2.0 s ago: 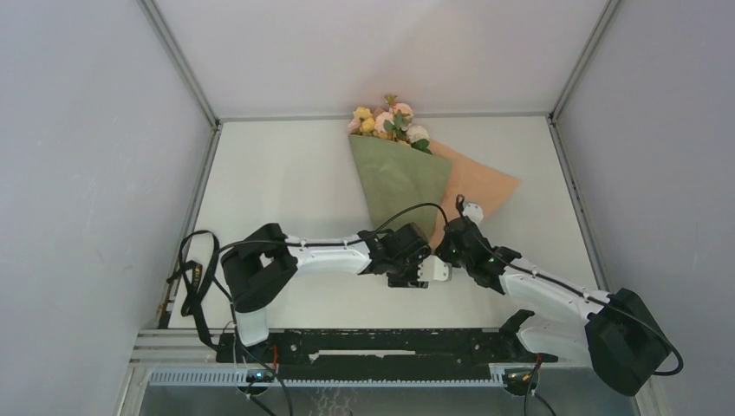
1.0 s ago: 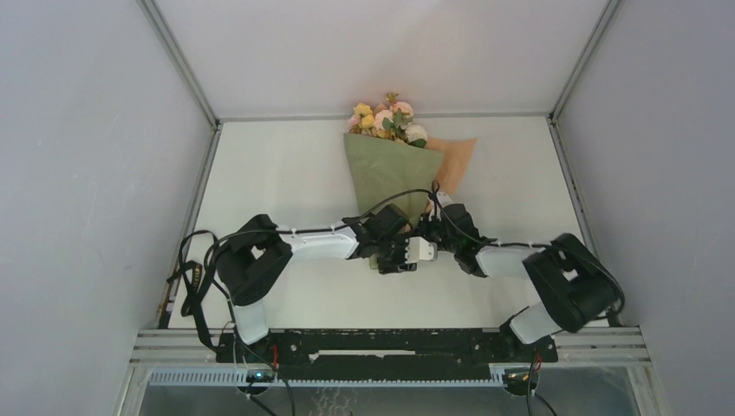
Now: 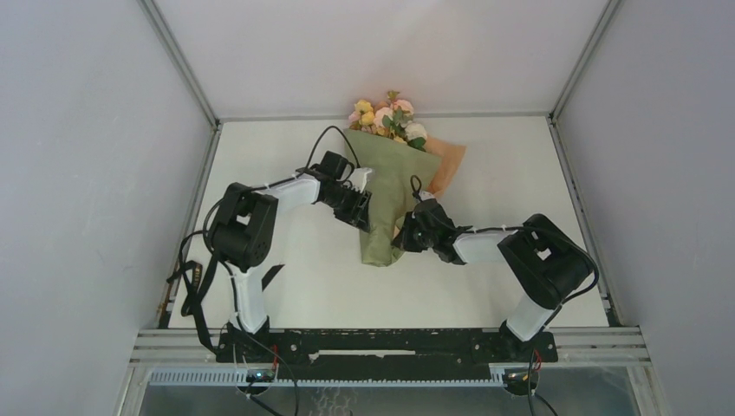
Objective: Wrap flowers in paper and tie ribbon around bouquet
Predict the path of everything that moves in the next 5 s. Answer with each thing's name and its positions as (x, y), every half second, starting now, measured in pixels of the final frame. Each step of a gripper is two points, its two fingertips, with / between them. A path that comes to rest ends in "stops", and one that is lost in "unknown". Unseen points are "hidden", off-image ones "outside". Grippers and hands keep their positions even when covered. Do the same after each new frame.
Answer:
green and orange wrapping paper: (399, 184) (389, 183) (383, 183) (381, 183) (380, 183) (379, 183) (377, 186) stops
robot's left gripper: (361, 226)/(369, 230) (365, 224)/(372, 226) (363, 222)/(371, 224) (317, 179)/(334, 179) (351, 214)/(366, 208) (363, 208)/(363, 208) (358, 214)/(358, 214) stops
robot's right gripper: (393, 244)/(393, 244) (385, 240)/(385, 240) (377, 250)/(377, 250) (377, 250)/(377, 250) (378, 250)/(378, 250) (377, 250)/(377, 250) (376, 273)/(380, 263) (368, 236)/(369, 235) (364, 257)/(364, 257) (371, 270)/(371, 270) (383, 263)/(383, 263)

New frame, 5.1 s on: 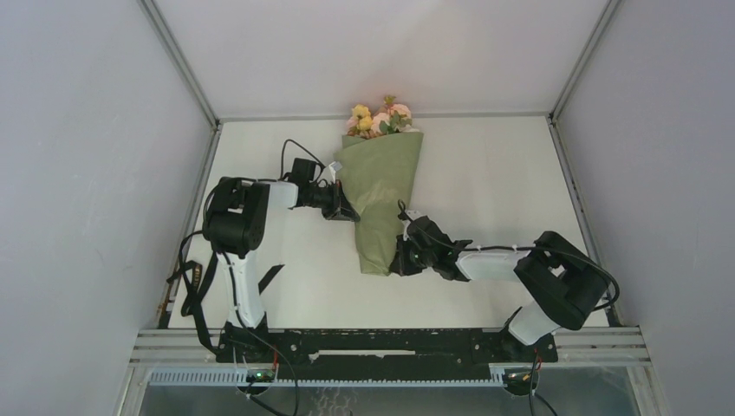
green and orange wrapping paper: (378, 192) (378, 192) (378, 192) (377, 192) (377, 192) (377, 192) (376, 191) (377, 180) (378, 169) (380, 163) (383, 165)
black ribbon: (202, 287) (202, 287) (202, 287) (202, 287) (202, 287) (202, 287) (206, 287) (234, 282) (262, 277) (295, 277) (322, 277)
robot's left gripper: (359, 218)/(359, 218) (359, 218)/(359, 218) (358, 218)/(358, 218) (358, 218)/(358, 218) (356, 217)/(358, 217) (306, 201)/(319, 203) (267, 256)/(286, 268) (260, 288)/(261, 288) (314, 248)/(314, 248) (406, 284)/(406, 284) (437, 217)/(437, 219)
robot's right gripper: (391, 269)/(391, 269) (394, 227)/(407, 228) (384, 212)/(400, 221) (371, 219)/(382, 228) (379, 230)/(379, 230) (379, 231)/(379, 231) (378, 232)/(378, 232) (377, 232)/(377, 232) (377, 221)/(377, 221) (383, 194)/(383, 194) (387, 200)/(387, 200)

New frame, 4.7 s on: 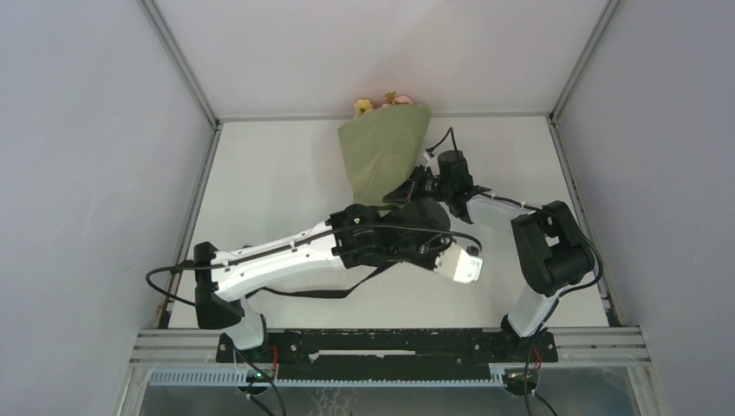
artificial flower bunch: (384, 147) (384, 147) (382, 150) (353, 164) (354, 165) (353, 169) (351, 173) (349, 178) stops
green and orange wrapping paper: (382, 164) (384, 165) (381, 172) (358, 189) (358, 192) (356, 196) (354, 206) (352, 217) (351, 223) stops
black ribbon: (316, 283) (327, 271) (334, 270) (331, 271) (331, 271) (331, 271) (339, 256) (348, 241) (353, 234) (355, 235) (375, 232)
robot's left gripper: (431, 241)/(431, 241) (439, 201)/(437, 238) (308, 191)/(322, 225) (180, 259)/(210, 255) (196, 264)/(212, 257) (217, 249)/(217, 249) (319, 181)/(319, 181) (375, 213)/(375, 213) stops
robot's right gripper: (386, 199)/(386, 199) (389, 201)/(389, 201) (385, 210)/(385, 210) (370, 228)/(370, 228) (369, 232)/(369, 232) (367, 238)/(367, 238) (361, 252)/(361, 252) (362, 258)/(364, 258) (393, 239)/(410, 242) (426, 242)/(438, 243) (489, 200)/(489, 200)

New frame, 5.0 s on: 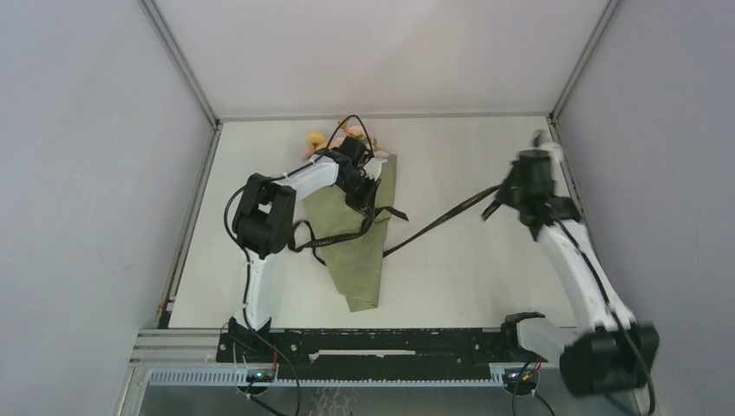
green and orange wrapping paper: (351, 224) (351, 224) (347, 221) (345, 219) (344, 219) (343, 219) (342, 220) (341, 220) (337, 222) (332, 225) (331, 226)
black ribbon: (377, 232) (368, 240) (352, 241) (343, 240) (344, 239) (345, 238) (344, 239) (343, 240) (337, 241) (331, 243) (331, 244)
robot's left gripper: (373, 218)/(373, 218) (373, 218)/(373, 218) (373, 218)/(373, 218) (363, 212)/(363, 212) (373, 217)/(373, 217) (371, 216)/(371, 216) (370, 219)/(370, 219) (368, 220)/(368, 220) (363, 223)/(363, 223) (357, 235)/(357, 235) (356, 236)/(356, 236)
robot's right gripper: (501, 192)/(501, 192) (433, 159)/(433, 159) (334, 232)/(334, 232) (319, 229)/(331, 219) (359, 236)/(367, 228) (397, 205)/(407, 204) (390, 226)/(397, 224) (393, 226)/(404, 224) (395, 224)/(395, 224) (391, 212)/(391, 212) (391, 217)/(397, 215)

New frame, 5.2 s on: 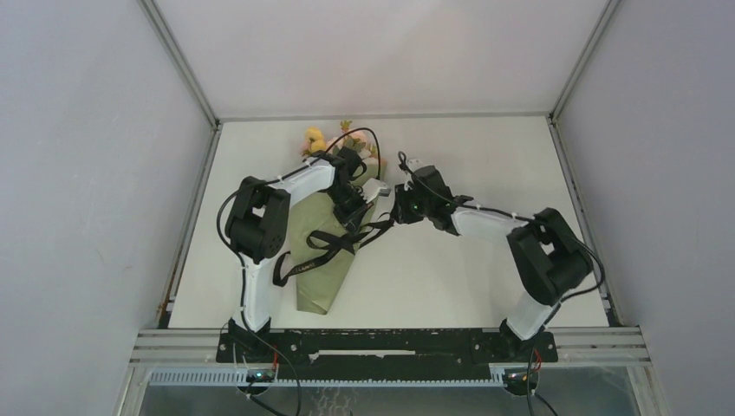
robot's left gripper: (356, 236)/(356, 236) (357, 236)/(357, 236) (357, 236)/(357, 236) (358, 235)/(358, 235) (357, 233)/(357, 233) (360, 228)/(360, 228) (361, 232)/(361, 232) (360, 232)/(360, 232) (360, 232)/(360, 232) (357, 221)/(365, 231) (365, 218)/(373, 236)
robot's right gripper: (392, 216)/(396, 215) (382, 230)/(383, 230) (376, 228)/(379, 227) (370, 225)/(374, 224) (371, 222)/(378, 220) (371, 218)/(372, 219) (377, 215)/(377, 215) (380, 217)/(380, 217) (380, 219)/(384, 220) stops

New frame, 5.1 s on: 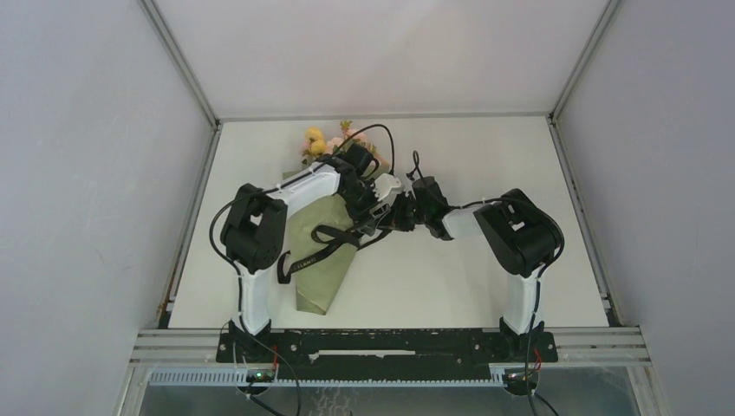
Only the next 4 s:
robot's left gripper: (365, 218)/(373, 234) (368, 229)/(368, 229) (367, 220)/(367, 220) (366, 219)/(366, 219) (365, 219)/(365, 219) (362, 216)/(363, 218) (339, 199)/(349, 213) (317, 226)/(325, 237) (319, 224)/(319, 224)

